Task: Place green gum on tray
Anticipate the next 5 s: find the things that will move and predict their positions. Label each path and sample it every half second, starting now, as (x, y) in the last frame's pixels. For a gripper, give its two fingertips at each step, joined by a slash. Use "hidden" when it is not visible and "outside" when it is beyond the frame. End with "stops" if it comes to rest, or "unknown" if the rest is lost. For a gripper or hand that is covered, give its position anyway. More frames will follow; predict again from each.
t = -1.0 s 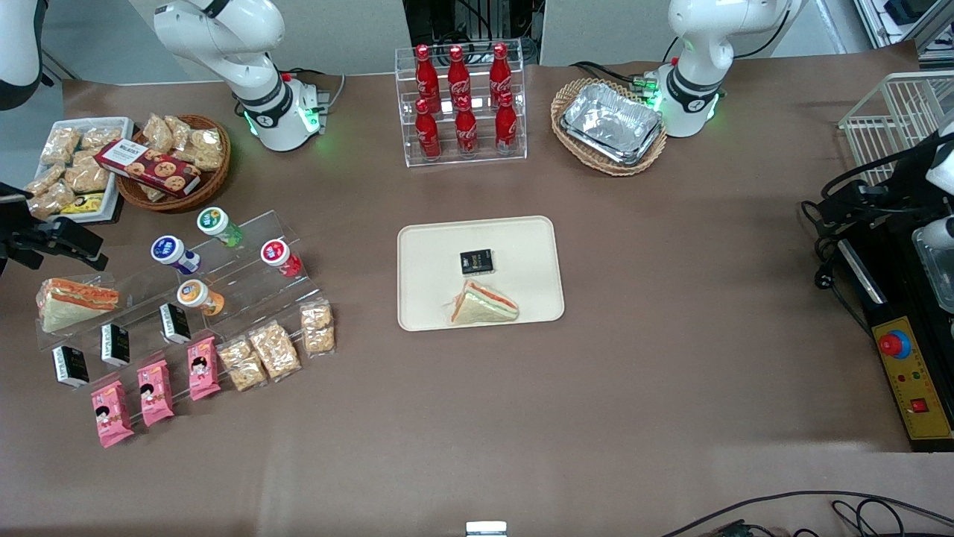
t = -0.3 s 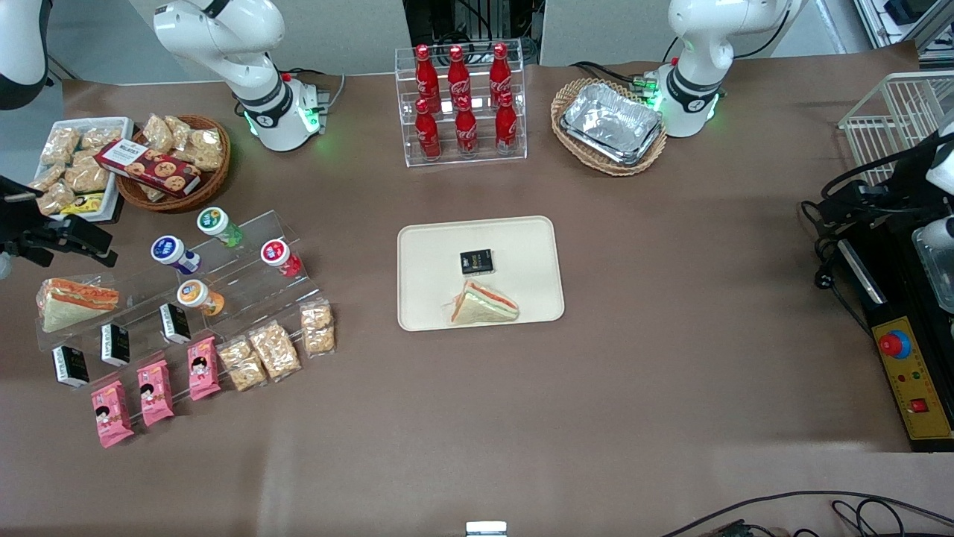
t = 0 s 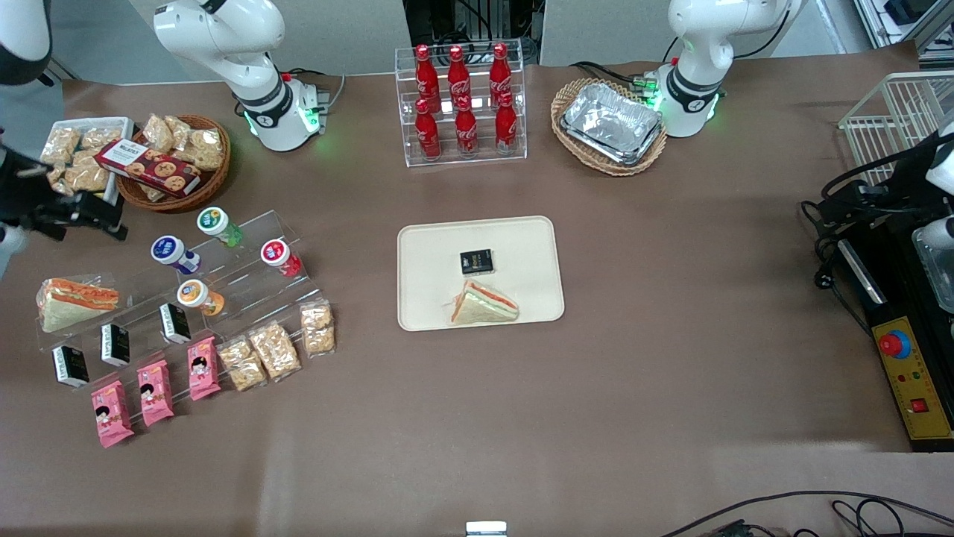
gripper: (69, 236)/(125, 235) (106, 187)/(157, 184) (115, 192)/(165, 190) (153, 221)/(198, 219) (171, 240)/(214, 238) (178, 236)/(219, 234) (182, 229)/(223, 227) (187, 228)/(227, 227) (193, 229)/(232, 229) (199, 229)/(230, 229) (206, 228)/(231, 228)

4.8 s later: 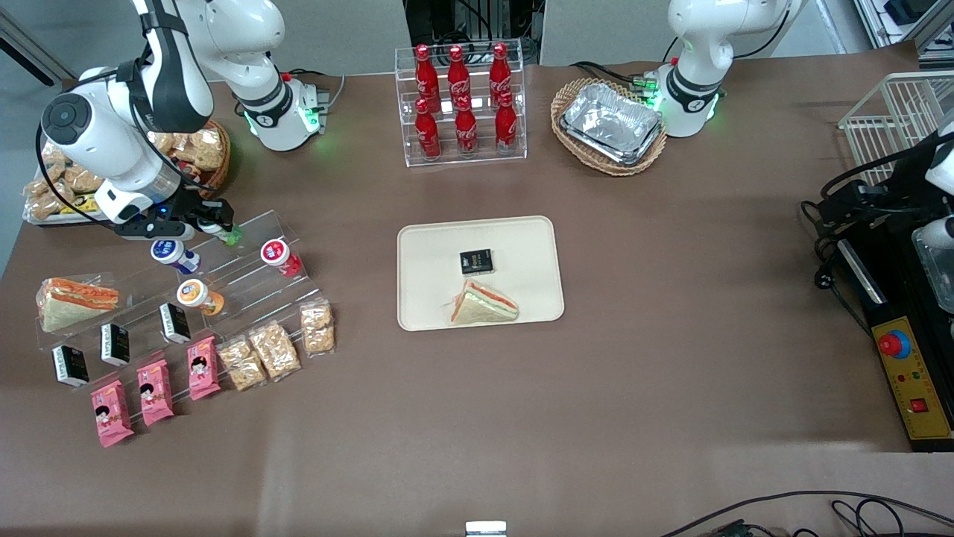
green gum bottle with white lid: (218, 227) (216, 225) (256, 226) (297, 226) (337, 227) hidden hidden hidden hidden (416, 255) (416, 255)
gripper: (205, 229)/(230, 229) (198, 226)/(224, 226) (133, 205)/(164, 206) (192, 211)/(224, 212) (321, 221)/(351, 223) (389, 246)/(416, 247) (408, 255)/(432, 255) (409, 257)/(435, 257) (391, 262)/(432, 263) (262, 302)/(312, 304) (95, 322)/(146, 329)

